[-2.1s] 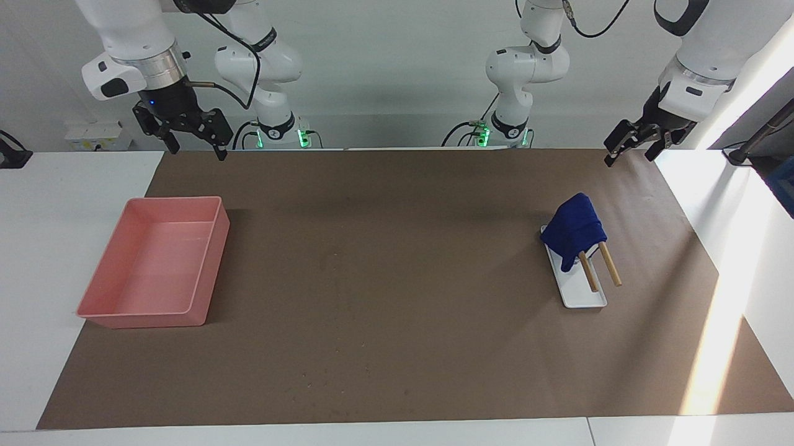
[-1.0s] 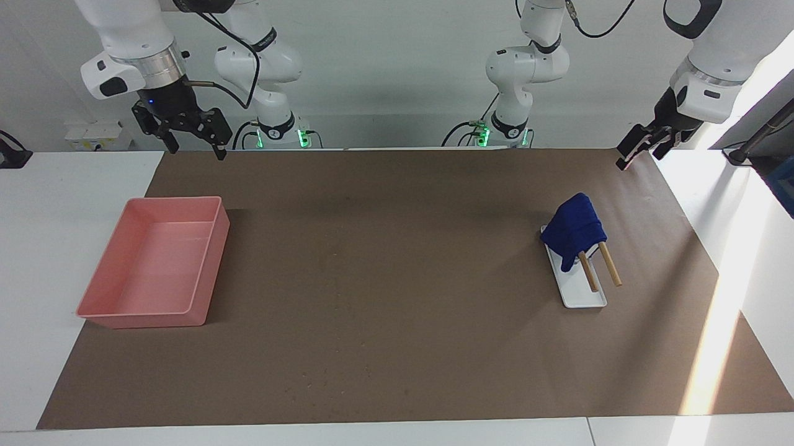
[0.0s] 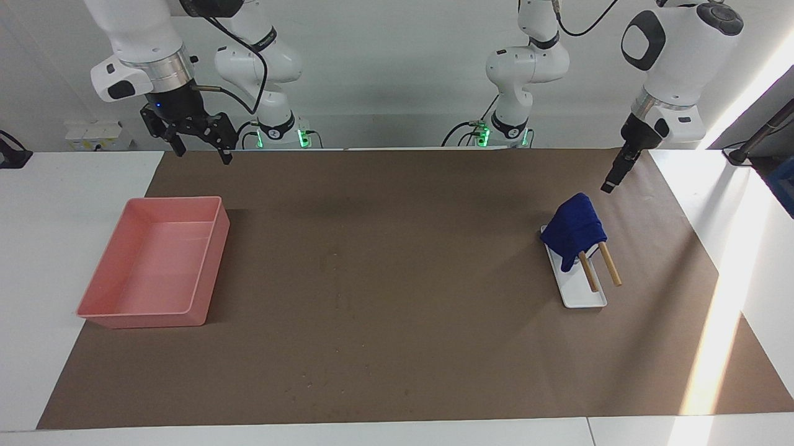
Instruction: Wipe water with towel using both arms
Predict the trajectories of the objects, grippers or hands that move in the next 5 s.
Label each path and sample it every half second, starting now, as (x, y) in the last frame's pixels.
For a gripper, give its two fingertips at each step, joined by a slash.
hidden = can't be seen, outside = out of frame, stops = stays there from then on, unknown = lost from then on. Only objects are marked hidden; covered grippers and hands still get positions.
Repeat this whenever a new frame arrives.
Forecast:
robot's left gripper: (606, 189)/(619, 168) (609, 187)/(635, 175) (608, 187)/(638, 177) (589, 203)/(619, 195) (581, 215)/(609, 209) (582, 217)/(600, 214) (584, 217)/(592, 216) (583, 216)/(594, 214) (582, 215)/(600, 212) (582, 215)/(591, 213) (583, 215)/(592, 214)

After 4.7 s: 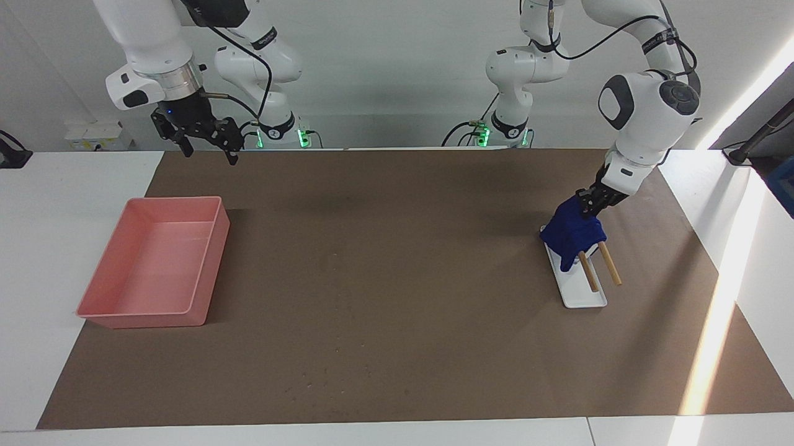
blue towel: (573, 228) (573, 228) (573, 228) (573, 228) (573, 228) (573, 228) (576, 225) (586, 211) (559, 197) (515, 186) (471, 172)
robot's left gripper: (582, 215)/(591, 213) (580, 216)/(596, 213) (582, 217)/(597, 214) (586, 217)/(595, 215) (586, 217)/(595, 215) (591, 215)/(593, 215) (592, 211)/(594, 210) (602, 190)/(604, 189) (569, 173)/(570, 172) (504, 157)/(504, 155) (452, 145)/(452, 143)
robot's right gripper: (191, 154)/(233, 161) (191, 154)/(233, 161) (191, 154)/(233, 161) (192, 154)/(233, 162) (192, 154)/(233, 161) (192, 154)/(233, 161) (192, 154)/(233, 161) (190, 152)/(232, 160) (198, 150)/(238, 158) (259, 149)/(283, 166) (334, 148)/(341, 173)

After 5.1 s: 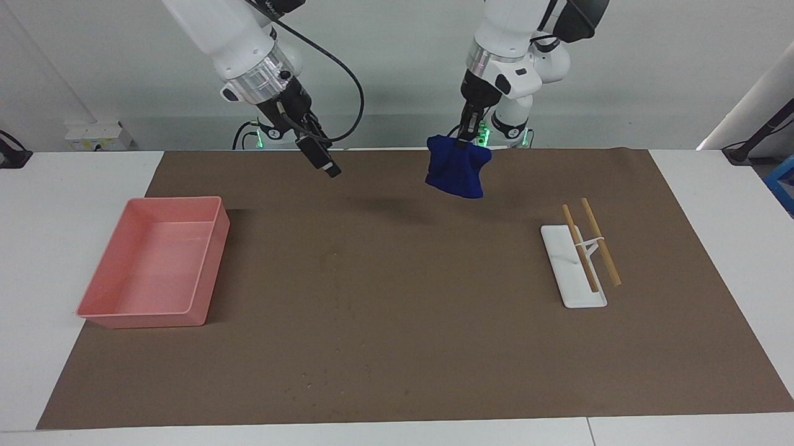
blue towel: (458, 166) (407, 159) (394, 155) (392, 154) (383, 161) (354, 195) (323, 275) (323, 336) (329, 342) (333, 324) (336, 303)
robot's left gripper: (437, 141)/(437, 139) (414, 131)/(413, 130) (398, 126)/(397, 125) (397, 126)/(397, 125) (400, 131)/(397, 122) (426, 142)/(427, 120) (485, 160)/(488, 135) (551, 169)/(556, 143) (575, 165)/(594, 143) (599, 150)/(635, 135) (616, 143)/(656, 132)
robot's right gripper: (345, 147)/(352, 174) (362, 144)/(369, 175) (376, 143)/(381, 173) (386, 158)/(387, 167) (383, 163)/(384, 168) (354, 197)/(353, 201) (320, 276)/(319, 281) (320, 341)/(320, 345) (326, 340)/(327, 344) (330, 324)/(330, 328) (332, 303)/(333, 306)

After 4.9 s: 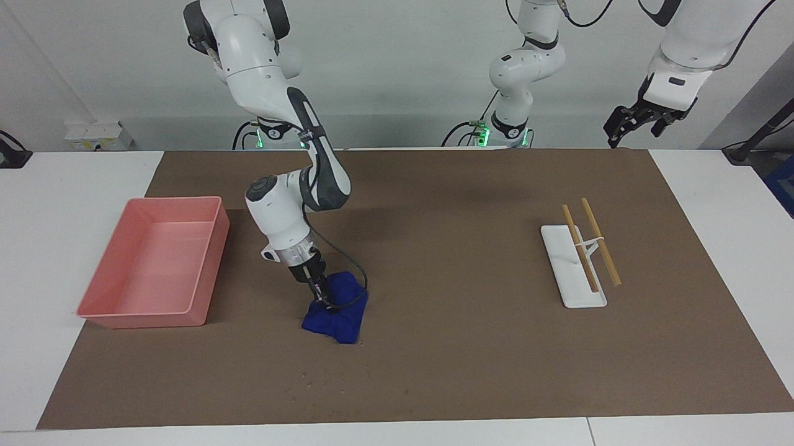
blue towel: (336, 307) (332, 282) (329, 259) (332, 238) (334, 212) (287, 190) (205, 195) (155, 216) (165, 238) stops
robot's left gripper: (613, 143)/(653, 132) (618, 142)/(658, 131) (631, 143)/(673, 133) (637, 143)/(678, 134) (640, 143)/(681, 133) (645, 145)/(686, 136) (646, 150)/(688, 142) (633, 152)/(675, 147) (633, 152)/(675, 147) (631, 152)/(674, 147) (624, 153)/(667, 149)
robot's right gripper: (332, 307)/(333, 310) (327, 280)/(328, 283) (325, 259)/(327, 262) (328, 239)/(330, 242) (331, 213)/(333, 217) (283, 188)/(286, 191) (196, 197)/(199, 200) (147, 224)/(150, 227) (160, 243)/(163, 245) (167, 241)/(174, 248) (151, 227)/(167, 241)

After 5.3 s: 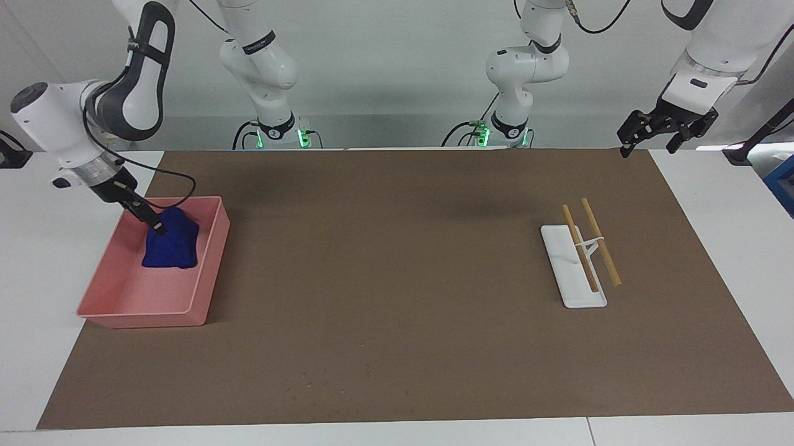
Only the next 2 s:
robot's right gripper: (147, 214)/(169, 226) (177, 200)/(213, 207) (196, 180)/(237, 189) (184, 167)/(226, 177) (183, 162)/(227, 169)

